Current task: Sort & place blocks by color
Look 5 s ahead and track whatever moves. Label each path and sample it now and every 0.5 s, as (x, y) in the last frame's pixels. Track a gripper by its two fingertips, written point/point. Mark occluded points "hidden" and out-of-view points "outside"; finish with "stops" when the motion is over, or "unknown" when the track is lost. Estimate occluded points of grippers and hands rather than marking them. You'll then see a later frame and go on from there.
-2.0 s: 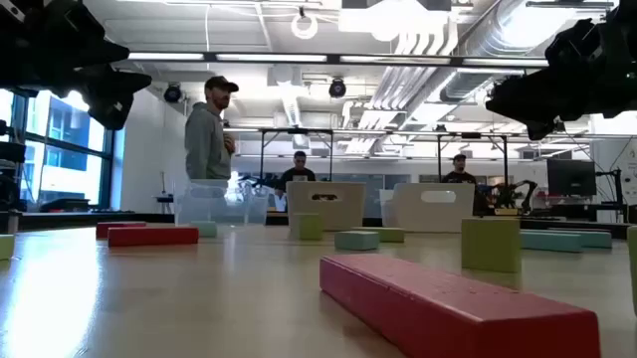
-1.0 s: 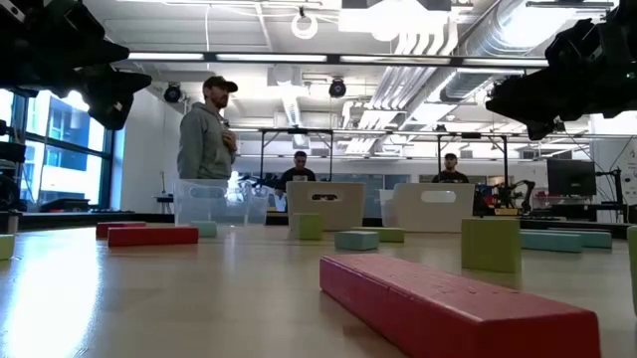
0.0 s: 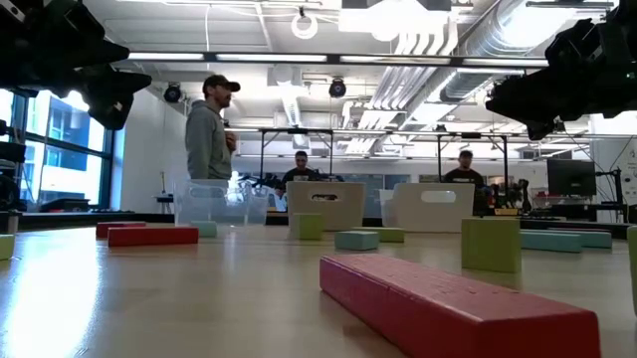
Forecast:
robot's right gripper: (492, 97)/(484, 109) (492, 97)/(484, 109) (492, 97)/(484, 109) (492, 97)/(484, 109) (492, 97)/(484, 109) (492, 97)/(484, 109) (491, 96)/(484, 108) (492, 96)/(484, 108) (492, 88)/(484, 101) (501, 42)/(495, 57) (482, 31)/(483, 49)

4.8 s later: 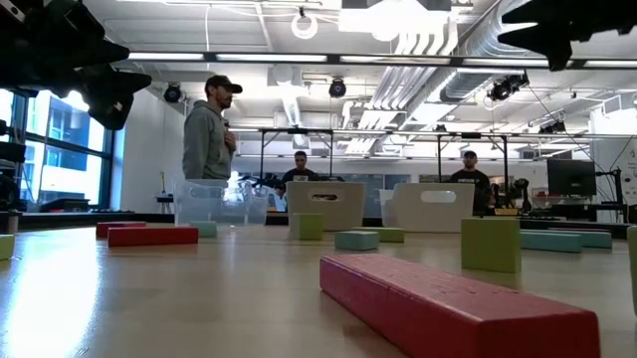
long teal block: (566, 239) (566, 239) (566, 239) (566, 239) (566, 239) (566, 239) (566, 239) (554, 232) (538, 225) (438, 170) (389, 137)
robot's left gripper: (149, 79)/(128, 56) (149, 79)/(128, 56) (149, 79)/(128, 56) (149, 79)/(128, 56) (148, 80)/(128, 55) (148, 80)/(128, 55) (148, 79)/(128, 54) (149, 76)/(129, 50) (152, 82)/(138, 52) (156, 84)/(144, 54) (155, 85)/(145, 54)
robot's right gripper: (496, 25)/(493, 42) (480, 60)/(486, 77) (498, 115)/(507, 127) (512, 166)/(522, 172) (531, 211)/(539, 209) (537, 228)/(539, 224) (545, 243)/(547, 238) (551, 247)/(553, 245) (518, 227)/(522, 228) (420, 169)/(427, 172) (378, 135)/(384, 138)

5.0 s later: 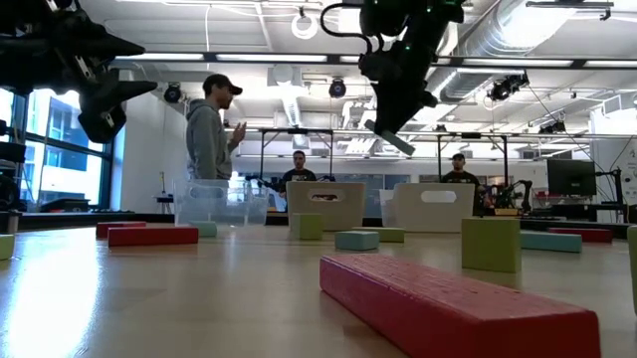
long teal block: (389, 137) (406, 155) (422, 175) (436, 195) hidden hidden hidden hidden hidden hidden hidden
robot's left gripper: (155, 85)/(145, 54) (161, 92)/(155, 62) (164, 94)/(160, 66) (165, 95)/(162, 67) (165, 95)/(162, 67) (166, 97)/(164, 70) (165, 69)/(163, 43) (163, 71)/(166, 51) (155, 114)/(171, 99) (136, 160)/(160, 151) (121, 194)/(147, 192)
robot's right gripper: (378, 135)/(384, 138) (389, 142)/(396, 144) (415, 176)/(422, 178) (417, 189)/(425, 191) (415, 189)/(427, 191) (410, 182)/(424, 186) (395, 146)/(409, 153) (375, 116)/(388, 125) (372, 109)/(385, 119) (381, 116)/(394, 124) (382, 116)/(393, 124)

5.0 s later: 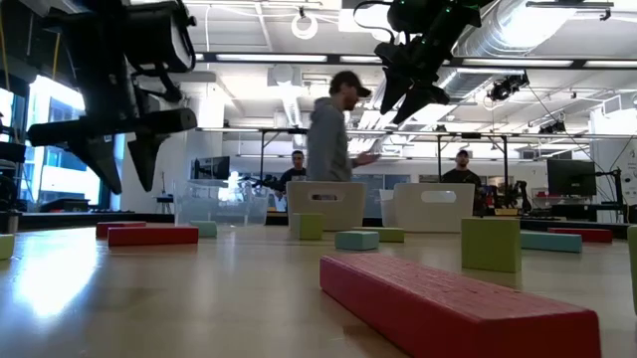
short red block: (120, 230) (120, 230) (120, 229) (121, 224) (146, 192) (198, 132) (214, 123) (208, 147) (215, 175) (218, 192) (225, 220)
robot's left gripper: (121, 194)/(147, 192) (117, 216)/(145, 217) (110, 232)/(138, 235) (115, 234)/(128, 237) (151, 193)/(162, 192) (204, 134)/(212, 130) (218, 124)/(224, 121) (213, 148)/(219, 146) (227, 177)/(233, 176) (223, 193)/(232, 192) (224, 190)/(235, 187)
robot's right gripper: (382, 116)/(393, 124) (382, 116)/(394, 124) (382, 116)/(394, 124) (382, 116)/(394, 124) (379, 113)/(391, 123) (373, 109)/(387, 119) (370, 103)/(386, 113) (367, 99)/(384, 109) (365, 97)/(383, 108) (363, 91)/(381, 103) (362, 83)/(379, 97)

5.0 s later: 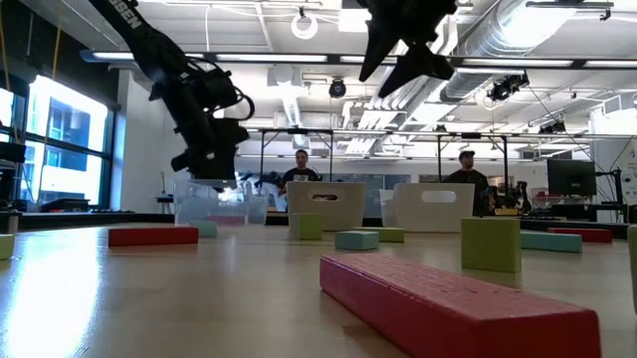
green square block: (491, 245) (491, 245) (491, 245) (491, 245) (491, 245) (486, 243) (480, 242) (474, 241) (377, 172) (317, 124) (309, 108)
robot's left gripper: (224, 190)/(235, 187) (232, 141)/(241, 134) (236, 126)/(244, 116) (235, 123)/(244, 109) (234, 115)/(244, 98) (224, 118)/(234, 102) (225, 118)/(235, 103) (226, 118)/(235, 105) (225, 127)/(234, 118) (223, 132)/(233, 125) (221, 134)/(232, 128)
robot's right gripper: (362, 83)/(379, 97) (385, 72)/(400, 91) (419, 48)/(436, 73) (462, 57)/(478, 86) (503, 105)/(513, 131) (491, 191)/(503, 205) (489, 240)/(500, 242) (473, 241)/(479, 244) (356, 156)/(368, 167) (297, 119)/(306, 130) (295, 109)/(301, 116)

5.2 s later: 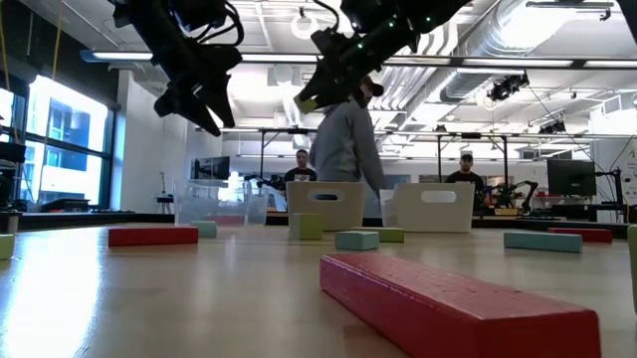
green square block: (307, 101) (324, 139) (332, 182) (332, 192) hidden hidden hidden hidden hidden hidden hidden
robot's left gripper: (220, 135)/(232, 128) (219, 135)/(233, 127) (219, 135)/(233, 127) (219, 135)/(233, 127) (219, 136)/(233, 127) (214, 138)/(231, 123) (202, 129)/(218, 111) (176, 158)/(189, 143) (153, 204)/(162, 200) (134, 242)/(140, 247) (135, 244)/(136, 245)
robot's right gripper: (301, 100)/(307, 106) (315, 143)/(320, 147) (325, 188)/(331, 190) (328, 195)/(335, 197) (322, 184)/(332, 188) (315, 136)/(323, 141) (322, 115)/(331, 122) (322, 112)/(333, 120) stops

